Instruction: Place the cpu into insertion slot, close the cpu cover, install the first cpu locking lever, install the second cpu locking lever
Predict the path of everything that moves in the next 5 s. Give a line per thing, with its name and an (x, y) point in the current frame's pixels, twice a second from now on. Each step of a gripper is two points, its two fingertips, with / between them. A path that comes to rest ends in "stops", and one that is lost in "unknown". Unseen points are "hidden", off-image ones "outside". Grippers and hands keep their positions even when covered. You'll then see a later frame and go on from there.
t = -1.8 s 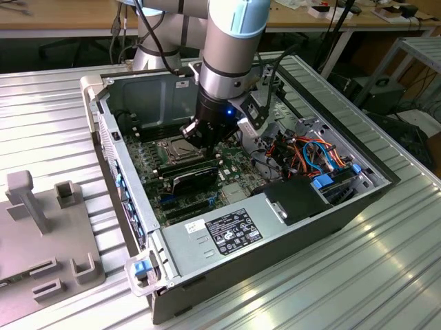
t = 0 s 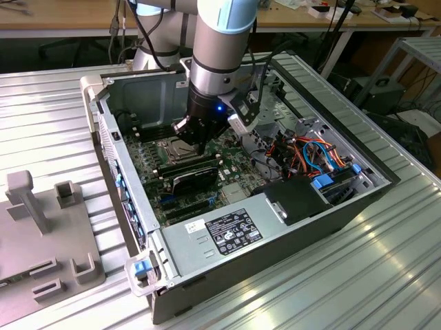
metal cpu locking lever: (191, 148) (191, 148) (190, 148) (189, 149) (188, 150) (187, 153) stops
gripper: (200, 150)/(200, 150) (200, 150)/(199, 150) (200, 150)/(199, 150) (199, 150)/(199, 150) (197, 151)/(196, 151) (193, 152)/(193, 153) (191, 154)/(191, 154) stops

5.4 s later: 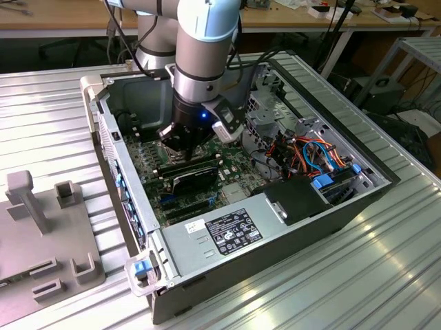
gripper: (187, 156)/(187, 156) (185, 157)/(185, 157) (183, 158)/(183, 158) (181, 159)/(181, 159) (179, 159)/(179, 159) (177, 159)/(176, 159) (174, 159)/(174, 159) stops

